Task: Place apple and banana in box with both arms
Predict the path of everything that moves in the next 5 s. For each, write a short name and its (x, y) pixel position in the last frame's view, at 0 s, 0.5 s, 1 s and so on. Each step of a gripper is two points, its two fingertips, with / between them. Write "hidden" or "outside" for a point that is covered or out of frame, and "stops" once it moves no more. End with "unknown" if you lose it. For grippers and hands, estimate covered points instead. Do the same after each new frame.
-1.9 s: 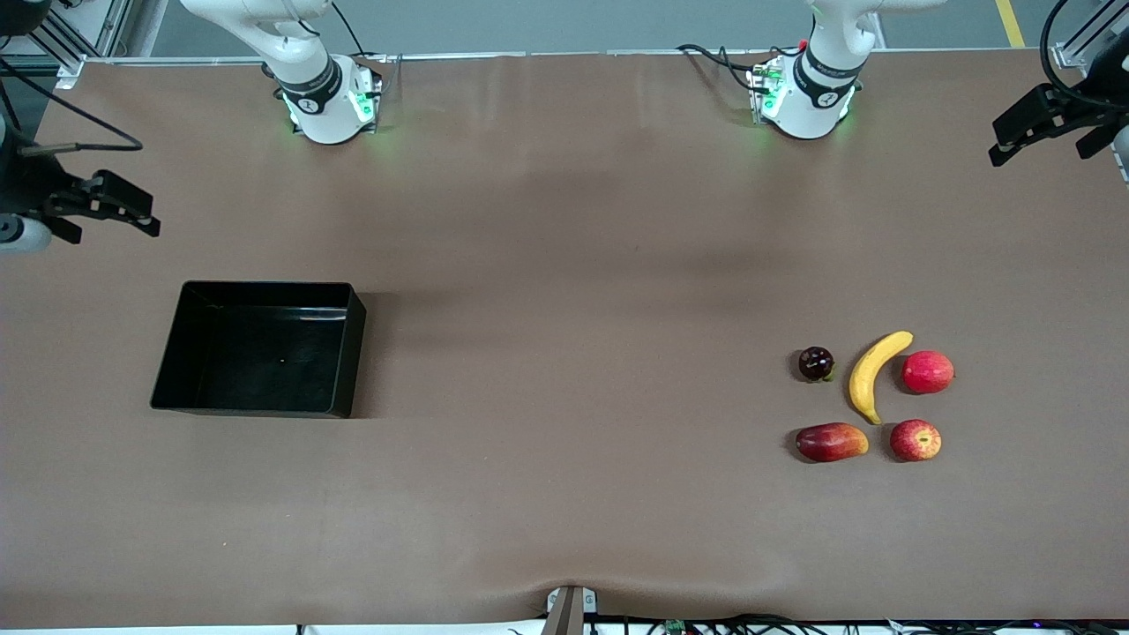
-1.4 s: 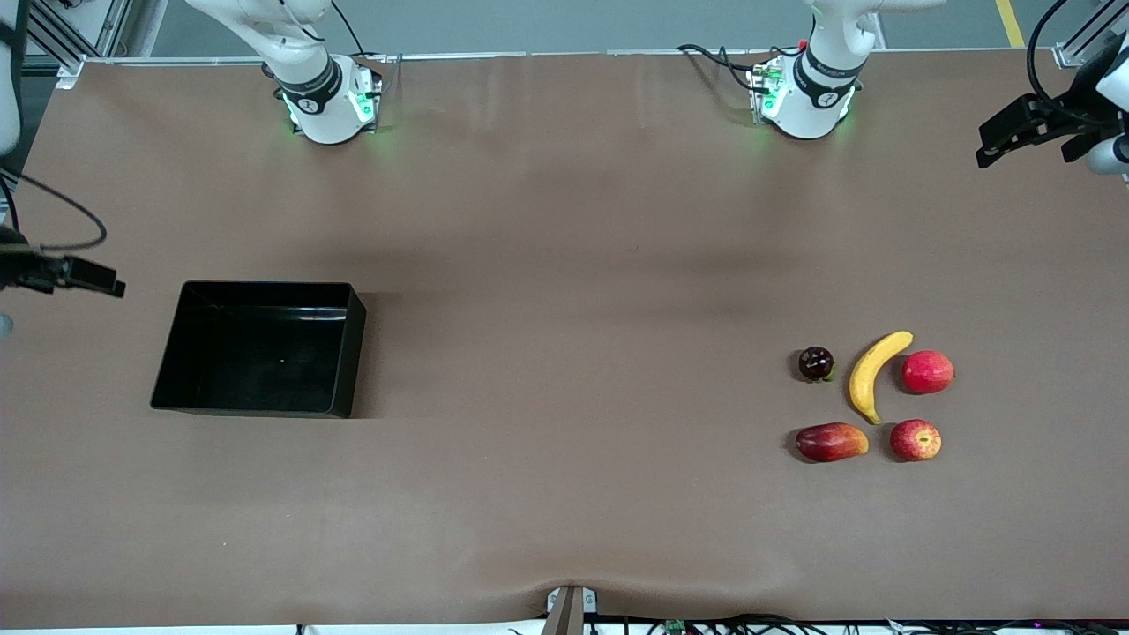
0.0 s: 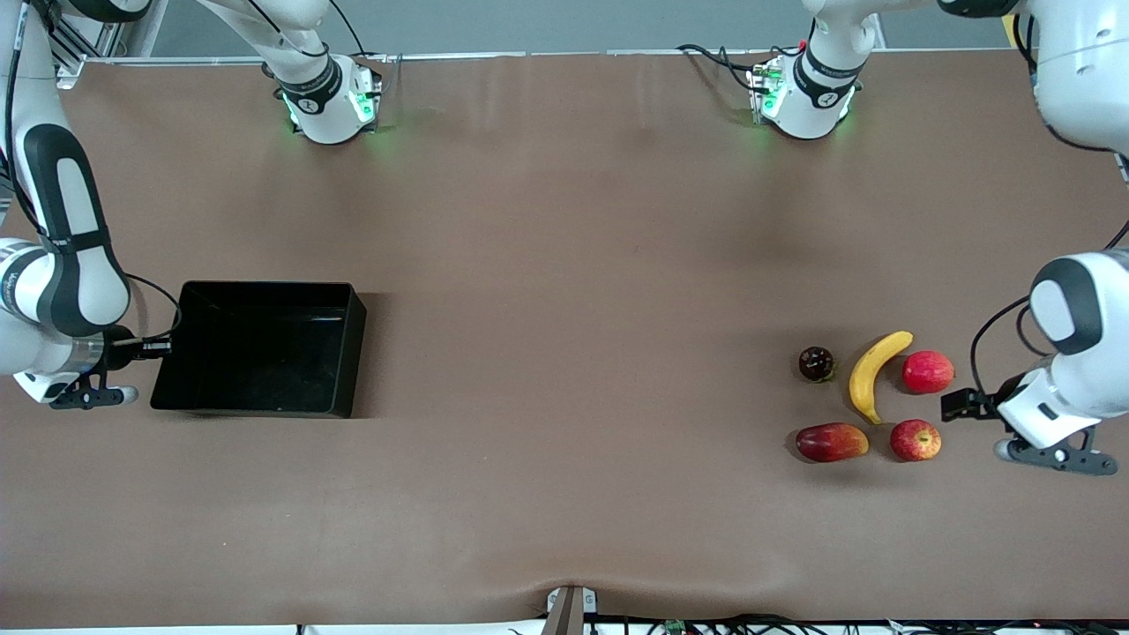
black box: (259, 347) (280, 345) (403, 340) (537, 329) (608, 320) (624, 320) stops
red-yellow apple: (914, 441) (914, 441) (914, 441) (918, 441) (935, 440) (887, 418) (810, 389) (733, 360) (681, 352) (662, 348) (664, 349)
robot's left gripper: (946, 417)/(1005, 427) (918, 440)/(973, 455) (904, 445)/(957, 460) (900, 443)/(944, 455) (914, 448)/(951, 458) (903, 426)/(944, 435) (814, 396)/(855, 397) (715, 368)/(753, 363) (665, 357)/(702, 352) (640, 354)/(677, 349) (643, 356)/(679, 351)
robot's right gripper: (175, 351)/(180, 350) (180, 340)/(182, 341) (300, 341)/(303, 341) (450, 319)/(453, 319) (526, 315)/(529, 315) (538, 320)/(551, 321) (436, 328)/(489, 330) (220, 315)/(279, 319) (35, 265)/(107, 271) (51, 236)/(121, 239) (29, 239)/(104, 243)

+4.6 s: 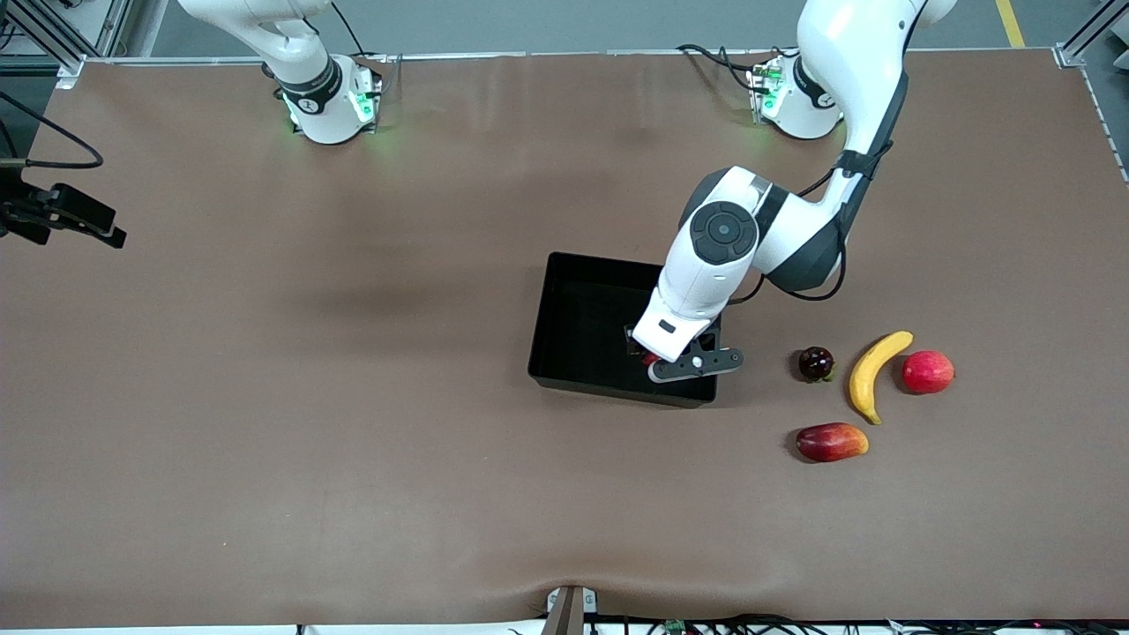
red-yellow apple: (660, 347) (666, 350) (679, 358) (686, 362) hidden hidden hidden hidden hidden (674, 319) (674, 319)
robot's left gripper: (640, 354)/(676, 349) (643, 357)/(680, 351) (661, 367)/(698, 360) (667, 369)/(703, 362) (656, 355)/(691, 349) (661, 334)/(694, 329) (657, 330)/(695, 324) (665, 334)/(717, 324) (800, 370)/(859, 359) (872, 368)/(927, 382) (846, 361)/(894, 379)
robot's right gripper: (49, 238)/(119, 241) (29, 239)/(104, 243) (28, 239)/(103, 243) (22, 237)/(96, 243) (34, 235)/(108, 239) stops

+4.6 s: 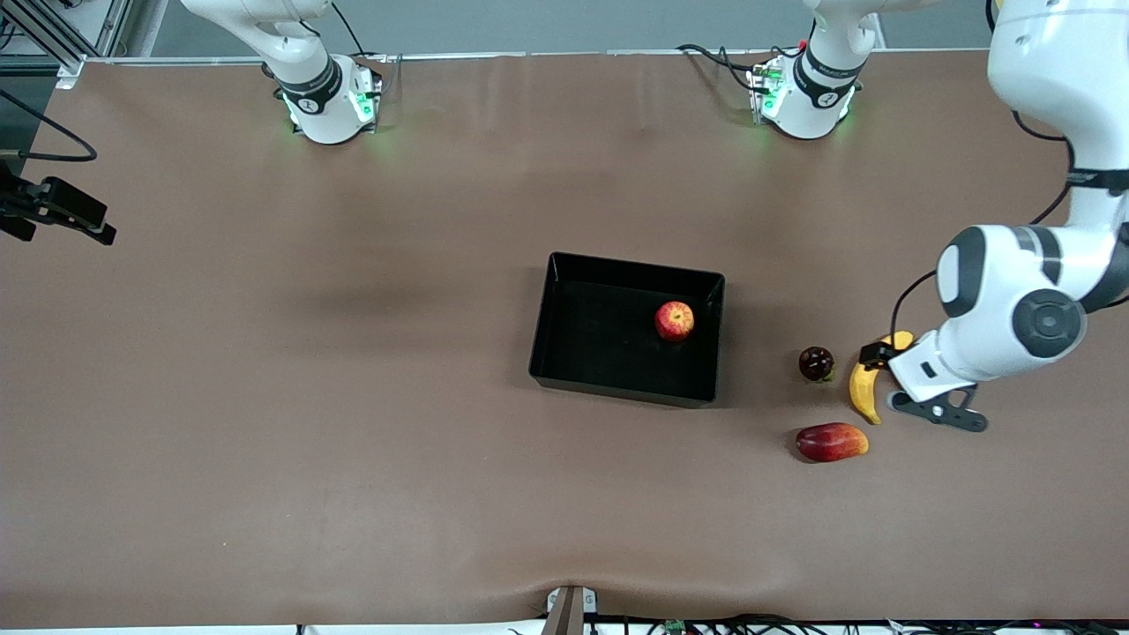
yellow banana: (873, 374) (873, 374) (873, 374) (843, 359) (813, 344) (674, 335) (605, 332) (603, 335) stops
robot's left gripper: (869, 367)/(923, 381) (843, 361)/(891, 378) (855, 363)/(877, 372) (866, 340)/(886, 348) (786, 325)/(809, 331) (644, 320)/(665, 324) (583, 322)/(602, 325) (583, 326)/(600, 329) (580, 335)/(597, 339) (574, 341)/(609, 350) (685, 375)/(749, 375)

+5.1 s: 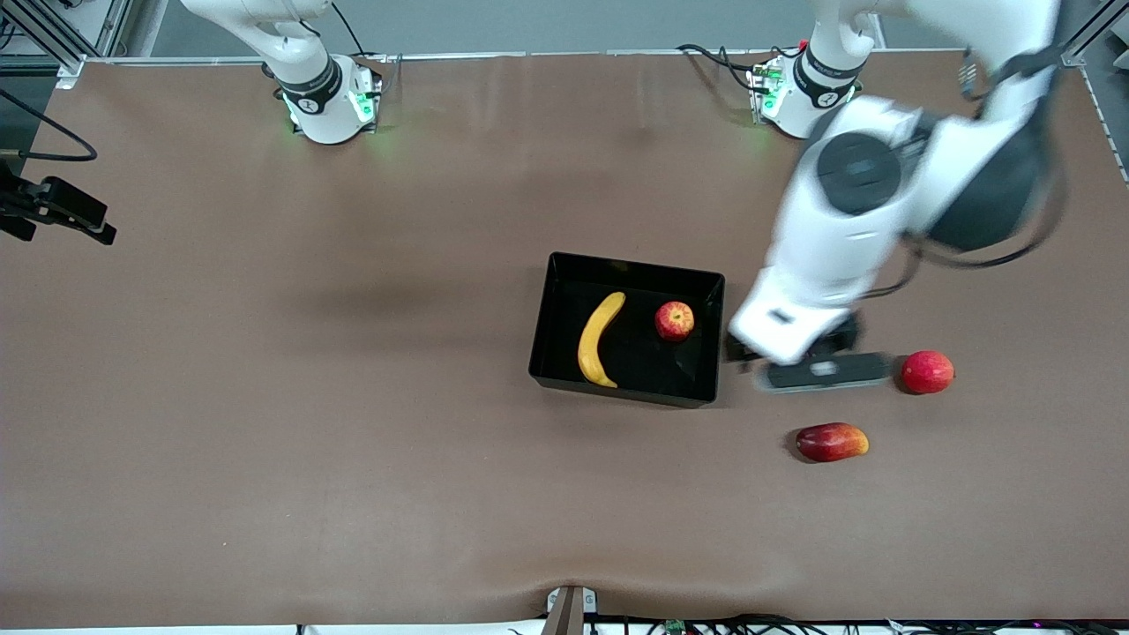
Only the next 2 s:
robot's left gripper: (746, 366)/(814, 360) (923, 293)/(1001, 278) (986, 248)/(1068, 239) (980, 219)/(1059, 211) (963, 216)/(1039, 211)

